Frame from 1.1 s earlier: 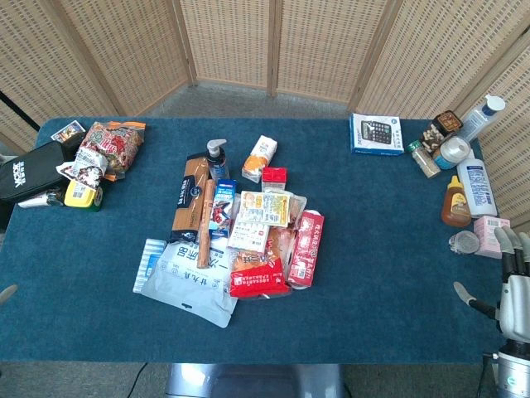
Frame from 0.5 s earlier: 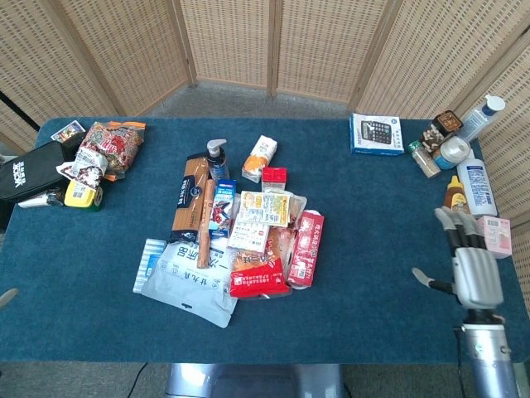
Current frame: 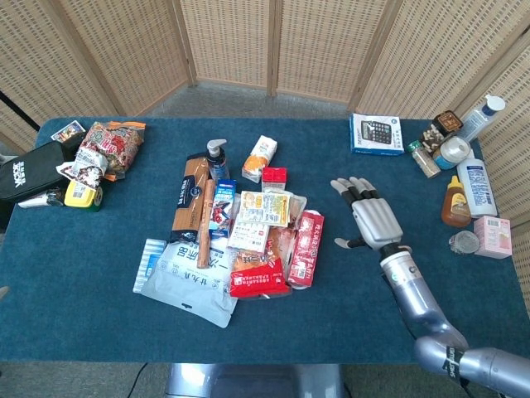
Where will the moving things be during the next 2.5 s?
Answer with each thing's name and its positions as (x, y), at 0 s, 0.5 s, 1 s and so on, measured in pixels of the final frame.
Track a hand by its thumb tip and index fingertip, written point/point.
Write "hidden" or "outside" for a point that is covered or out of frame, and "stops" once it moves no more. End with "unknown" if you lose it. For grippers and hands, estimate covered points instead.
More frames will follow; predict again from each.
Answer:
yellow and white packet: (264, 208) (264, 208) (264, 208) (264, 208) (269, 213) (275, 213)
right hand: (336, 240)/(333, 182) (295, 237)/(286, 181) (267, 238)/(256, 185) (257, 236)/(248, 185) (255, 232)/(251, 191) (259, 226)/(259, 188)

